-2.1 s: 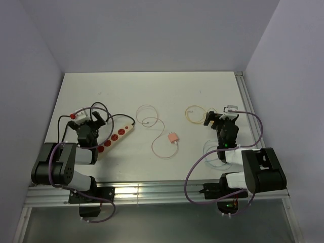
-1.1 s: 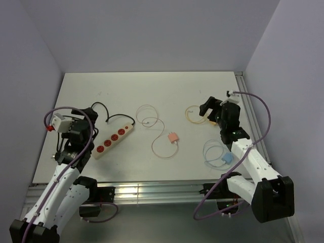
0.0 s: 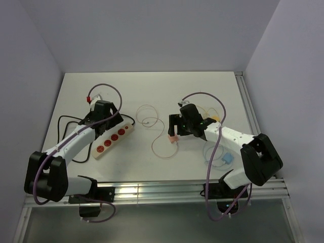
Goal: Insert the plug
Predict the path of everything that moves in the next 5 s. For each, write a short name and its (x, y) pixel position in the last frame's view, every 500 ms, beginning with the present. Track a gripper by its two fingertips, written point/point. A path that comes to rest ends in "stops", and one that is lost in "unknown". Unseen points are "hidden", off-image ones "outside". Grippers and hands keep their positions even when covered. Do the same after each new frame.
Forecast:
beige power strip with red sockets: (113, 140) (113, 140) (113, 140) (121, 141) (128, 142) (131, 150) stops
pink charger plug: (173, 137) (173, 137) (173, 137) (173, 137) (173, 137) (174, 137) (169, 131) (161, 140) (160, 143) (160, 143) (162, 140)
robot's left gripper: (106, 126)/(120, 119) (117, 125)/(133, 128) (122, 125)/(133, 128) (128, 125)/(136, 127) (140, 126)/(147, 128) (138, 123)/(152, 125) (148, 128)/(156, 131) (155, 135)/(160, 139) (155, 142)/(159, 145) (157, 144)/(158, 145) (160, 141)/(160, 140)
robot's right gripper: (169, 132)/(182, 131) (167, 133)/(180, 131) (167, 134)/(179, 131) (172, 137)/(184, 136) (170, 141)/(183, 140) (171, 139)/(179, 138) (169, 135)/(176, 133) (158, 149)/(163, 143) (158, 149)/(163, 143) (160, 149)/(165, 142) (159, 148)/(167, 136)

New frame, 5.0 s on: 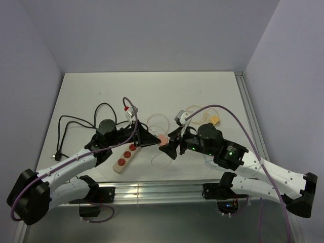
pink charger plug: (162, 140) (157, 137) (154, 133) (153, 132) (148, 127) hidden hidden hidden hidden hidden hidden
robot's left gripper: (159, 142)/(160, 141) (155, 138)/(154, 135) (153, 136)/(152, 132) (153, 136)/(152, 132) (143, 138)/(142, 127) (109, 139)/(113, 130) (106, 147)/(111, 138) (105, 147)/(110, 139) (104, 148)/(108, 139) stops
robot's right gripper: (159, 147)/(167, 135) (158, 146)/(165, 134) (154, 143)/(160, 131) (151, 138)/(156, 130) (148, 130)/(154, 124) (135, 128)/(142, 122) (138, 141)/(143, 134) (135, 141)/(139, 135) stops

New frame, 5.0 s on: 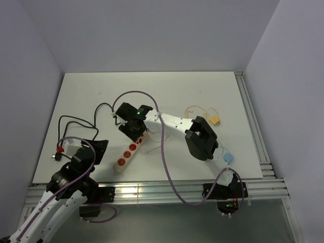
yellow charger plug: (215, 120) (215, 120) (215, 120) (215, 120) (215, 120) (215, 120) (214, 119) (204, 111) (181, 104) (166, 124) (164, 131)
robot's left gripper: (102, 149)/(106, 141) (103, 149)/(107, 141) (102, 148)/(106, 138) (100, 147)/(105, 136) (101, 146)/(106, 137) (104, 146)/(108, 137) (104, 146)/(109, 137) (109, 144)/(114, 136) (132, 140)/(139, 137) (146, 138)/(151, 140) (158, 147)/(165, 153)
robot's right gripper: (135, 141)/(140, 135) (135, 143)/(140, 137) (130, 137)/(137, 129) (144, 113)/(160, 105) (209, 102)/(222, 107) (214, 110)/(224, 116) (213, 118)/(219, 122) (206, 103)/(213, 106) (177, 92)/(184, 92) (161, 119)/(168, 117) (158, 127)/(165, 126)

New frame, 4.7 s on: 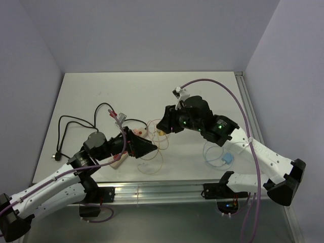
yellow charger plug: (162, 131) (166, 132) (173, 139) (185, 132) (173, 143) (168, 151) (169, 153) (168, 153) (167, 153) (167, 152) (156, 145)
robot's left gripper: (151, 142)/(157, 146) (161, 153)/(166, 157) (152, 136)/(152, 136) (157, 147)/(157, 147) (153, 158)/(155, 169) (157, 153)/(157, 169) (134, 145)/(143, 149) (161, 151)/(163, 153) (168, 153)/(165, 153) (170, 153)/(168, 152) (158, 145)/(156, 143)
robot's right gripper: (157, 126)/(165, 123) (161, 126)/(168, 125) (169, 132)/(176, 130) (182, 124)/(190, 122) (171, 124)/(177, 118) (164, 158)/(162, 148) (166, 157)/(164, 146) (164, 159)/(161, 148) (164, 158)/(160, 147) (163, 157)/(159, 146) (163, 149)/(167, 131)

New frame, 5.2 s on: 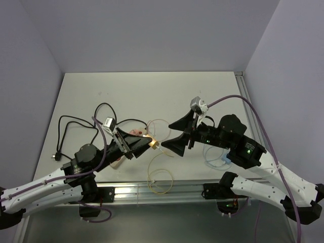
yellow charger plug: (151, 142) (151, 142) (149, 142) (143, 133) (142, 132) (141, 134) (140, 138) (141, 139) (140, 138) (144, 135) (154, 132)
robot's left gripper: (153, 142)/(151, 138) (151, 143)/(151, 138) (149, 142)/(150, 137) (142, 133)/(143, 130) (141, 132)/(142, 129) (138, 132)/(139, 129) (139, 139)/(139, 134) (140, 141)/(140, 135) (141, 141)/(141, 135) (122, 144)/(122, 129) (109, 148)/(116, 139)
robot's right gripper: (160, 142)/(167, 126) (146, 145)/(153, 132) (149, 138)/(162, 127) (151, 134)/(160, 131) (150, 135)/(158, 134) (150, 139)/(159, 135) (147, 143)/(153, 132) (142, 147)/(148, 134) (138, 140)/(140, 135) (142, 136)/(146, 132) (152, 127)/(157, 126)

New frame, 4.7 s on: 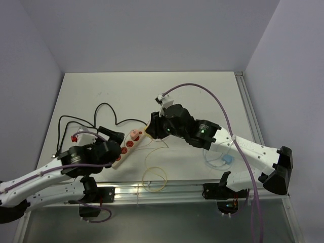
beige power strip with red sockets: (128, 147) (128, 147) (128, 147) (128, 147) (134, 148) (144, 149) stops
yellow charger plug: (149, 132) (158, 132) (161, 133) (158, 132) (153, 130) (148, 135) (142, 140) (147, 139) (141, 143) (141, 145) (145, 144)
robot's left gripper: (113, 148)/(122, 134) (102, 145)/(108, 136) (98, 140)/(104, 131) (109, 147)/(110, 147) (124, 156)/(124, 156) (141, 157)/(141, 157) (131, 156)/(131, 156) (129, 156)/(129, 156) (128, 154)/(128, 154) (125, 153)/(125, 153) (124, 152)/(124, 152)
robot's right gripper: (147, 130)/(152, 128) (155, 128)/(160, 128) (159, 129)/(164, 129) (154, 127)/(159, 127) (150, 127)/(154, 127) (143, 128)/(148, 127) (139, 139)/(144, 137) (144, 138)/(149, 136) (137, 142)/(142, 140) (134, 145)/(139, 143) (142, 140)/(147, 139)

